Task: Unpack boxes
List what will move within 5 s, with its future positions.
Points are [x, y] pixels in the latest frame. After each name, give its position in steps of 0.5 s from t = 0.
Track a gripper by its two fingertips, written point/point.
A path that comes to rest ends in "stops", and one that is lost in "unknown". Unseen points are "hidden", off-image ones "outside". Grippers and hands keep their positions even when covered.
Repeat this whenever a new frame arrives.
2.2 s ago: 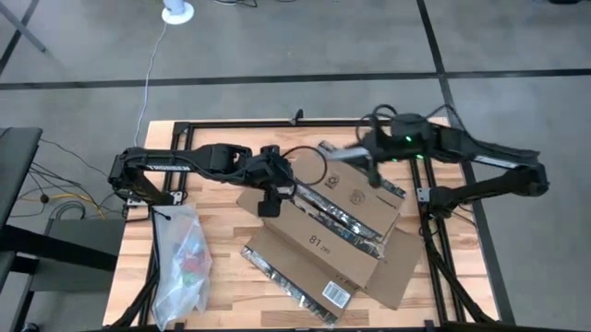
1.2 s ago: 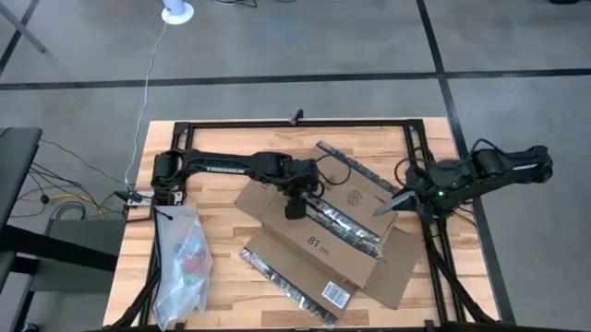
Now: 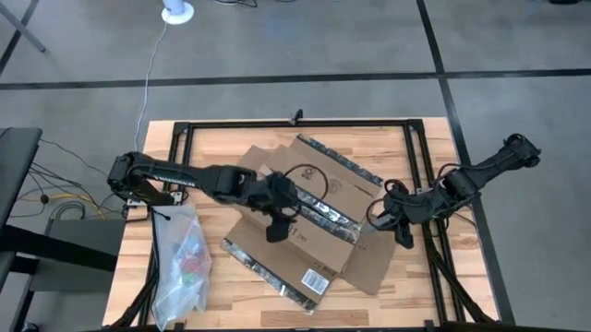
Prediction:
cardboard box: [309, 219] [309, 218] [311, 216] [311, 216] [311, 219] [318, 219] [325, 219] [337, 219] [350, 219] [363, 219] [347, 218]
gray box cutter: [380, 220] [382, 219] [388, 213] [381, 211] [380, 218] [378, 223] [375, 228] [368, 232] [360, 236] [351, 240] [348, 226]
left gripper: [301, 212]/[303, 208] [307, 236]/[308, 232] [317, 240]/[319, 236] [318, 240]/[319, 236] [315, 250]/[317, 246] [317, 257]/[319, 245] [318, 263]/[321, 244] [319, 264]/[321, 243] [320, 262]/[321, 242] [320, 261]/[320, 242] [318, 239]/[315, 221]
right gripper: [378, 226]/[376, 220] [379, 225]/[377, 219] [387, 219]/[385, 214] [382, 216]/[380, 210] [380, 223]/[379, 218] [378, 228]/[376, 223] [376, 233]/[374, 228] [369, 237]/[366, 232] [360, 241]/[357, 236] [351, 245]/[348, 240] [347, 232]/[345, 227]

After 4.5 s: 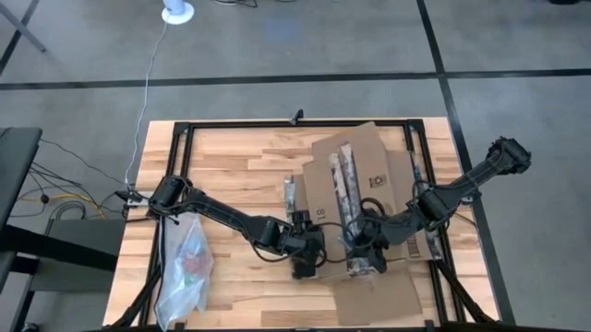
cardboard box: [363, 219] [347, 218] [337, 218] stops
gray box cutter: [351, 240] [348, 226] [344, 206] [335, 185] [330, 178] [328, 176] [326, 174] [324, 172] stops
left gripper: [320, 261]/[320, 242] [318, 239]/[315, 221] [323, 210]/[316, 195] [334, 190]/[326, 177] [335, 186]/[328, 174] [331, 184]/[326, 175] [327, 181]/[325, 175] [323, 181]/[321, 176] [319, 181]/[318, 176] stops
right gripper: [351, 245]/[348, 240] [347, 232]/[345, 227] [343, 213]/[341, 207] [336, 196]/[334, 189] [335, 192]/[333, 184] [339, 193]/[337, 181] [344, 194]/[342, 178] [335, 193]/[335, 174] [322, 195]/[322, 174] [311, 205]/[310, 183] [310, 199]/[313, 178]

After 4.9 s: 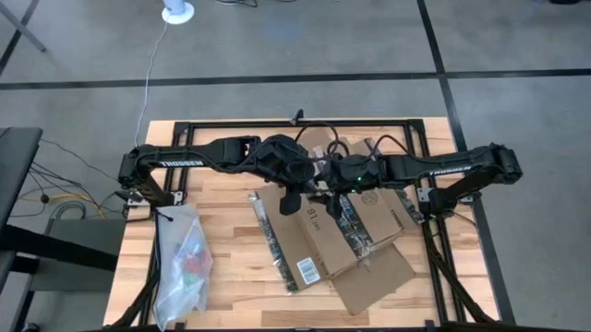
gray box cutter: [320, 169] [321, 169] [321, 169] [323, 170] [324, 171] [326, 172] [337, 173] [350, 175] [345, 180] [345, 194] [340, 196]
left gripper: [317, 182]/[317, 176] [317, 181]/[317, 175] [317, 180]/[317, 174] [324, 180]/[323, 174] [332, 181]/[329, 174] [335, 181]/[331, 172] [332, 182]/[330, 170] [329, 183]/[329, 169] [330, 180]/[329, 166] [327, 186]/[329, 170] [328, 200]/[332, 185]
right gripper: [309, 199]/[312, 178] [312, 197]/[315, 176] [314, 195]/[319, 173] [319, 192]/[324, 172] [325, 189]/[329, 170] [328, 186]/[330, 175] [339, 186]/[339, 179] [350, 187]/[351, 181] [346, 190]/[346, 184] [349, 207]/[349, 201] [346, 208]/[347, 203]

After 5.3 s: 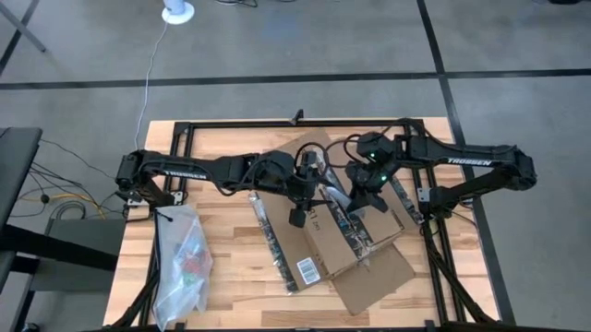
cardboard box: [337, 218] [337, 218] [337, 218] [337, 218] [337, 218] [337, 218] [337, 218] [337, 218] [337, 218] [337, 218] [319, 229]
gray box cutter: [340, 198] [342, 197] [344, 182] [347, 167] [343, 163] [335, 165] [326, 168] [316, 172] [312, 189] [309, 205] [295, 196]
left gripper: [331, 202]/[334, 186] [330, 191]/[331, 174] [332, 184]/[331, 169] [334, 176]/[331, 164] [337, 173]/[333, 163] [340, 173]/[336, 165] [337, 176]/[334, 170] [324, 185]/[323, 179] [316, 205]/[318, 199] [314, 221]/[316, 216] [307, 209]/[306, 204]
right gripper: [346, 211]/[347, 206] [347, 209]/[348, 204] [346, 194]/[347, 189] [344, 179]/[346, 174] [340, 175]/[341, 168] [333, 179]/[334, 169] [335, 184]/[335, 172] [348, 190]/[348, 179] [354, 192]/[353, 182] [356, 199]/[355, 189] [353, 196]/[352, 184]

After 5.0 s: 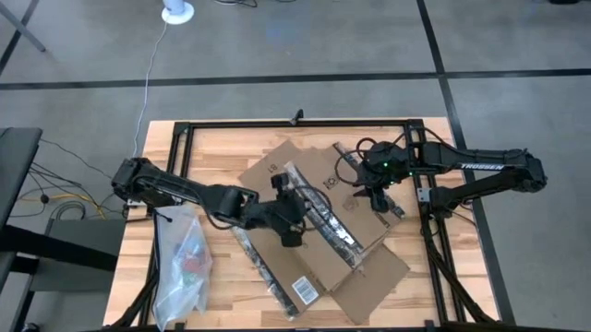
gray box cutter: [295, 196] [293, 181] [292, 174] [292, 172] [298, 177] [314, 185] [314, 195] [317, 195] [320, 195] stops
left gripper: [307, 209]/[306, 204] [308, 189]/[307, 181] [308, 181]/[307, 172] [308, 179]/[307, 171] [308, 184]/[309, 170] [298, 184]/[295, 172] [306, 197]/[313, 189] [310, 202]/[317, 193] [314, 206]/[321, 197] [316, 206]/[320, 198] [315, 207]/[318, 202]
right gripper: [353, 196]/[352, 184] [342, 192]/[341, 180] [323, 192]/[322, 181] [312, 192]/[314, 182] [311, 188]/[314, 181] [328, 187]/[328, 182] [330, 192]/[329, 186] [330, 192]/[329, 187] [331, 193]/[329, 187] [333, 195]/[329, 185] [341, 200]/[335, 187]

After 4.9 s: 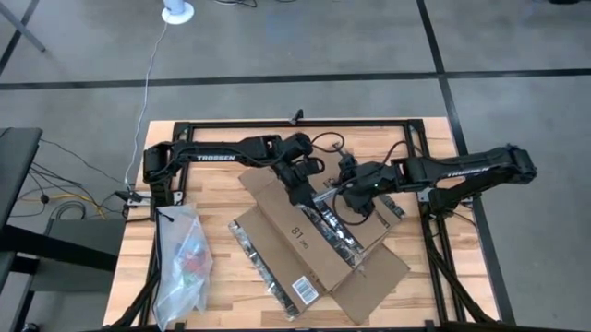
cardboard box: [319, 229] [319, 229] [319, 229] [320, 228] [324, 226] [323, 221] [322, 218] [322, 216] [324, 210] [326, 211] [330, 214]
gray box cutter: [323, 196] [315, 211] [307, 226] [303, 228] [302, 199] [302, 212] [305, 233] [312, 276] [310, 264] [310, 261] [317, 273]
left gripper: [317, 205]/[319, 199] [308, 218]/[310, 213] [300, 230]/[302, 226] [298, 231]/[300, 227] [297, 202]/[298, 197] [297, 215]/[299, 210] [299, 237]/[301, 232] [306, 282]/[309, 277] [306, 269]/[308, 264] [306, 265]/[308, 261] [310, 278]/[313, 273]
right gripper: [336, 196]/[330, 184] [360, 213]/[355, 201] [376, 225]/[373, 214] [367, 225]/[364, 215] [367, 242]/[365, 231] [358, 231]/[356, 221] [352, 224]/[350, 214] [358, 231]/[355, 221] [355, 231]/[353, 221] [355, 233]/[352, 223] [363, 235]/[360, 225]

